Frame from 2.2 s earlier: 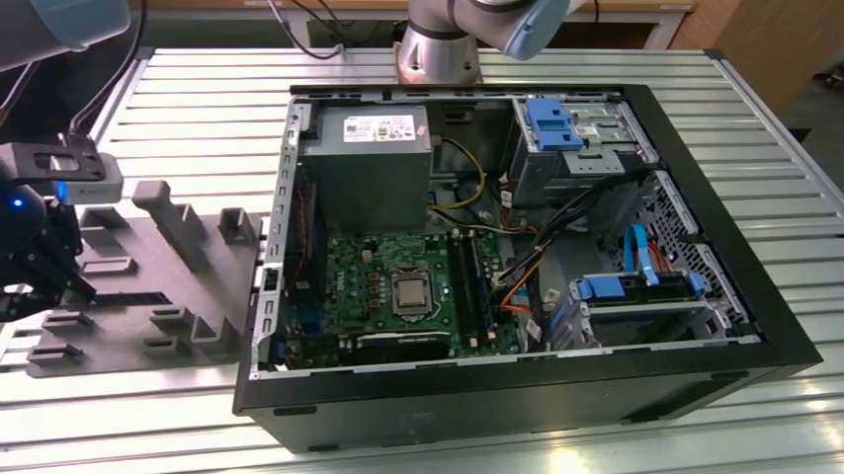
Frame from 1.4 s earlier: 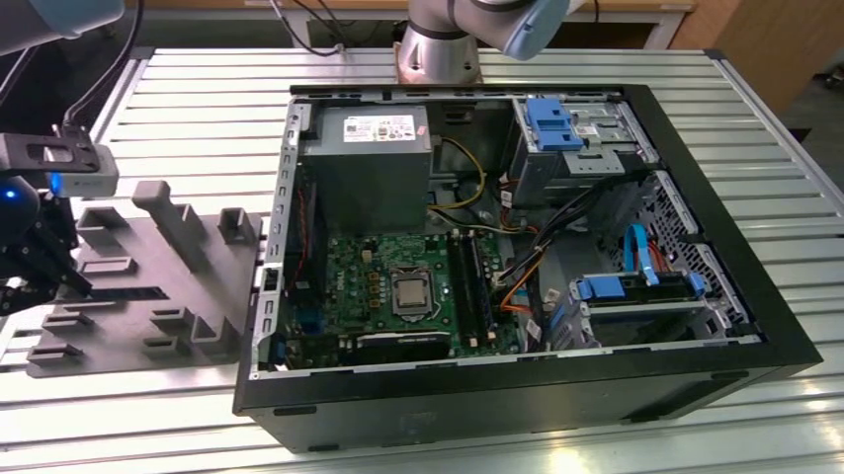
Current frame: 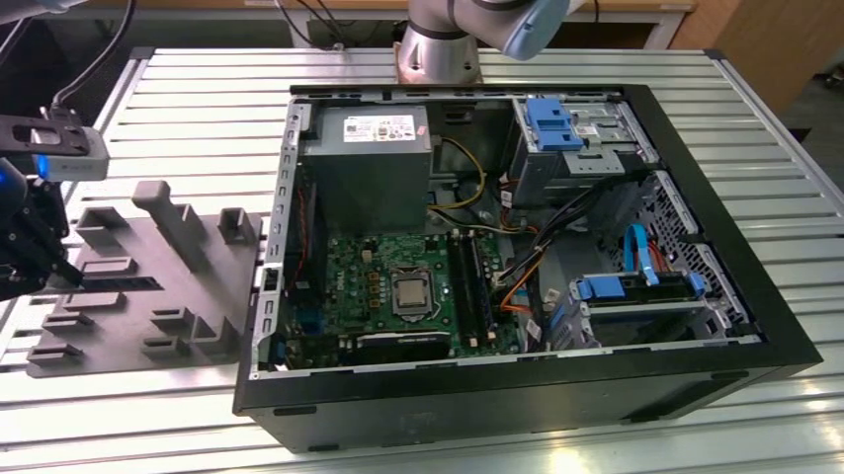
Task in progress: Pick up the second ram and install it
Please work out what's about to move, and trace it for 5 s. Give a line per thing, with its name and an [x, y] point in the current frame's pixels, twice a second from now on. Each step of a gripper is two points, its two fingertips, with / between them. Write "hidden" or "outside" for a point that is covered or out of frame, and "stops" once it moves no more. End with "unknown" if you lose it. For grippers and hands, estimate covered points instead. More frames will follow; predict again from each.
RAM stick: [91, 284] [87, 282] [81, 277] [75, 271] [69, 265] [61, 257] [54, 250] [47, 243] [40, 236] [31, 227] [21, 219]
gripper: [71, 289]/[71, 290] [66, 284]/[65, 286] [60, 279]/[59, 280] [53, 273]/[53, 275] [47, 267]/[46, 269] [39, 260]/[38, 262] [32, 253]/[31, 254] [23, 245]/[23, 247] [14, 237]/[13, 239] [4, 230]/[3, 231] outside

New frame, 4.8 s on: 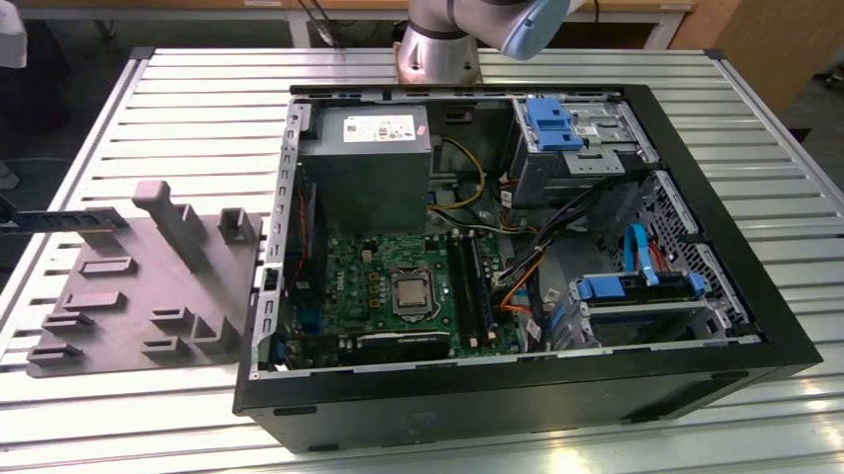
RAM stick: [25, 221] [16, 215] [7, 208] [2, 201] [0, 194] [0, 182] [0, 175] stops

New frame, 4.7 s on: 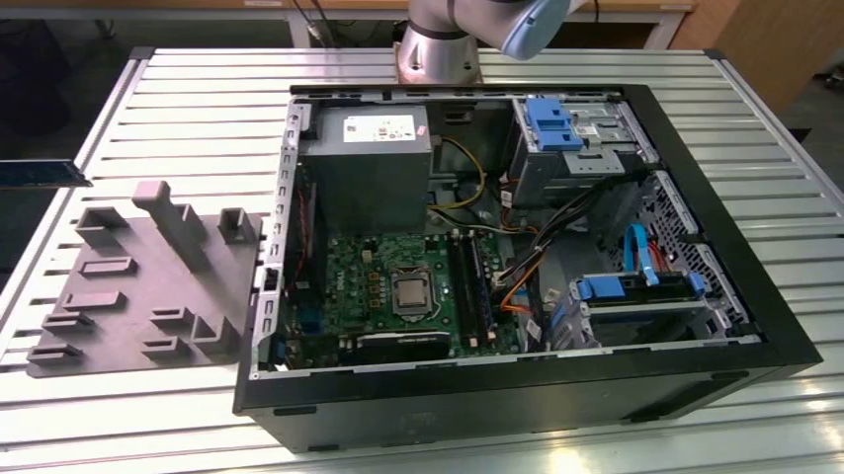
RAM stick: [0, 175] [0, 174] [4, 174] [11, 174] [20, 174] [29, 173] [39, 172] [49, 172] [59, 172] [68, 172] [77, 172]
gripper: outside outside outside outside outside [3, 175]/[2, 177] [13, 175]/[12, 176] [23, 174]/[22, 176] [34, 174]/[33, 176] [45, 174]/[44, 175] [56, 173]/[55, 175]

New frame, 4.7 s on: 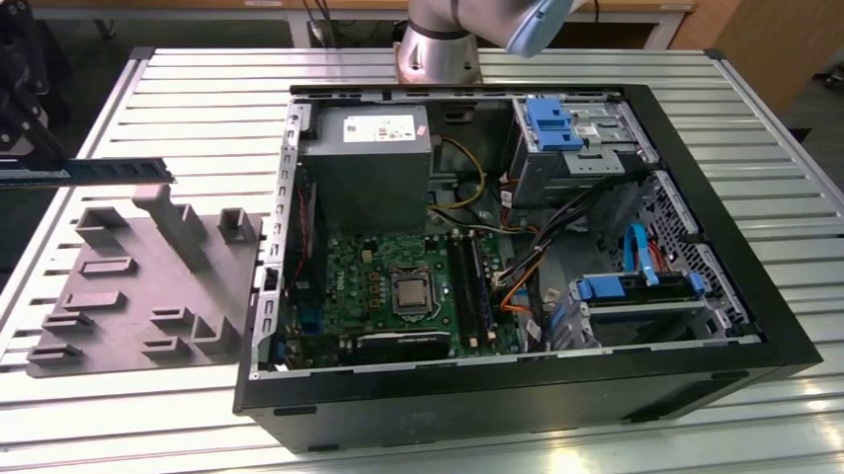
RAM stick: [71, 172] [81, 172] [91, 172] [100, 172] [110, 171] [122, 171] [133, 170] [145, 170] [155, 169] [165, 169] [176, 169]
gripper: [49, 173]/[49, 175] [60, 173]/[60, 175] [72, 173]/[71, 174] [83, 172]/[82, 174] [94, 172]/[93, 173] [105, 172]/[104, 173] [116, 171]/[115, 173] [126, 171]/[126, 172] [137, 170]/[137, 172] [148, 170]/[147, 171] [158, 170]/[158, 171]

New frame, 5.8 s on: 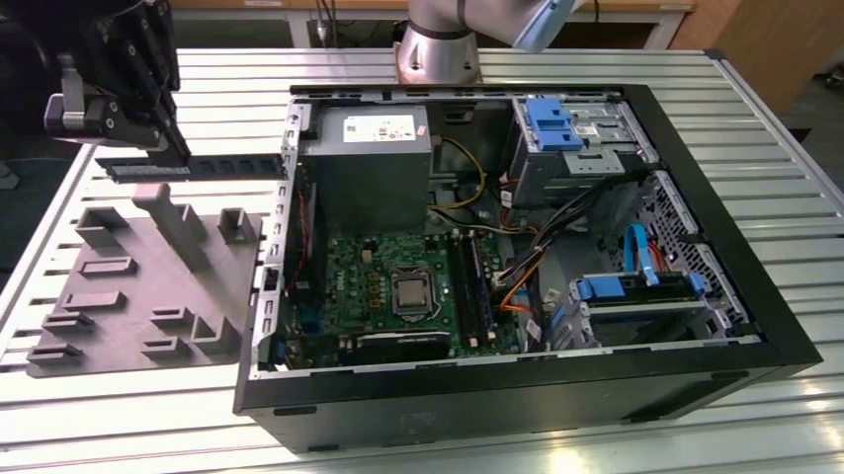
RAM stick: [193, 169] [202, 167] [213, 167] [223, 167] [233, 167] [243, 166] [253, 166] [263, 166] [273, 166] [284, 165] [295, 165]
gripper: [174, 169]/[173, 171] [184, 169]/[183, 170] [194, 168]/[194, 170] [205, 168]/[204, 170] [215, 168]/[215, 169] [225, 167]/[225, 169] [236, 167]/[236, 168] [247, 167]/[247, 168] [257, 166]/[257, 168] [268, 166]/[267, 167] [278, 165]/[278, 167]

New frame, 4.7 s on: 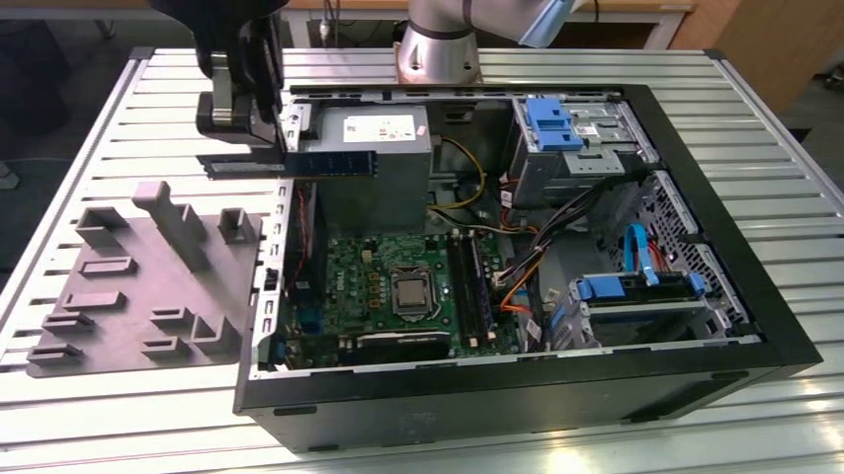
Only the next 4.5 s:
RAM stick: [289, 165] [299, 165] [308, 165] [316, 165] [326, 165] [336, 166] [346, 167] [351, 169] [358, 171] [367, 172]
gripper: [272, 166]/[272, 167] [282, 165]/[282, 167] [292, 165]/[291, 166] [301, 165]/[301, 166] [310, 166]/[310, 167] [320, 166]/[320, 168] [329, 168]/[329, 169] [337, 170]/[337, 171] [345, 171]/[345, 173] [354, 174]/[354, 175]

